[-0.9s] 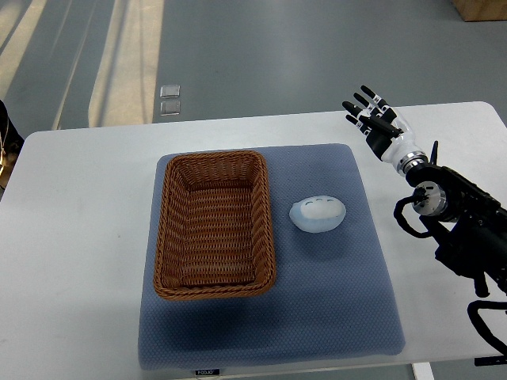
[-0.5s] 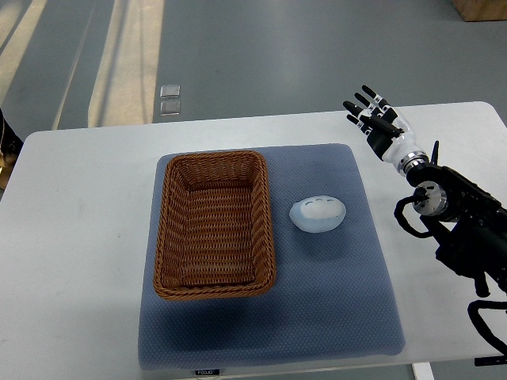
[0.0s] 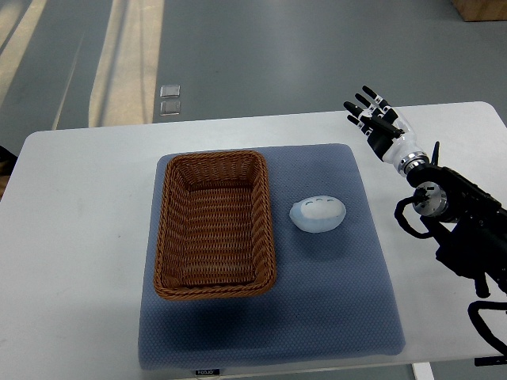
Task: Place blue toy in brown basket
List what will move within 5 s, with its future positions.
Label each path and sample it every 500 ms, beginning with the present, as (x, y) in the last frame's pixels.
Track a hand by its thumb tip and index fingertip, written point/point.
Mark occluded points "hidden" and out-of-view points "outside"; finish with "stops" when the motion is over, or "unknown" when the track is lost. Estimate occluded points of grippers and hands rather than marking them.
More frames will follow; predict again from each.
light blue plush toy: (318, 214) (318, 214) (318, 214) (318, 214) (318, 214) (318, 214) (319, 216) (321, 214) (307, 167) (221, 177) (204, 219)
five-fingered robot hand: (360, 118)/(364, 88) (368, 104)/(375, 73) (377, 75)/(390, 38) (354, 137)/(325, 78) (340, 205)/(296, 161) (333, 233)/(291, 197) (327, 234)/(292, 206) (317, 219)/(299, 201) (304, 171)/(287, 152) (217, 180)/(199, 159) (201, 224)/(184, 202)

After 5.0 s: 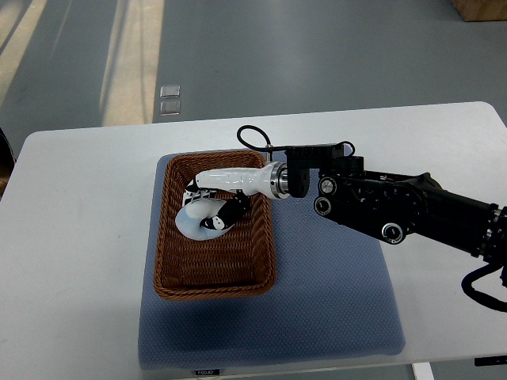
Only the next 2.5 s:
light blue plush toy: (204, 219) (196, 244) (195, 256) (196, 261) stops
five-fingered robot hand: (200, 224)/(184, 203) (211, 236)/(173, 194) (233, 156)/(214, 101) (273, 94)/(273, 38) (334, 92)/(340, 48) (371, 90)/(379, 54)

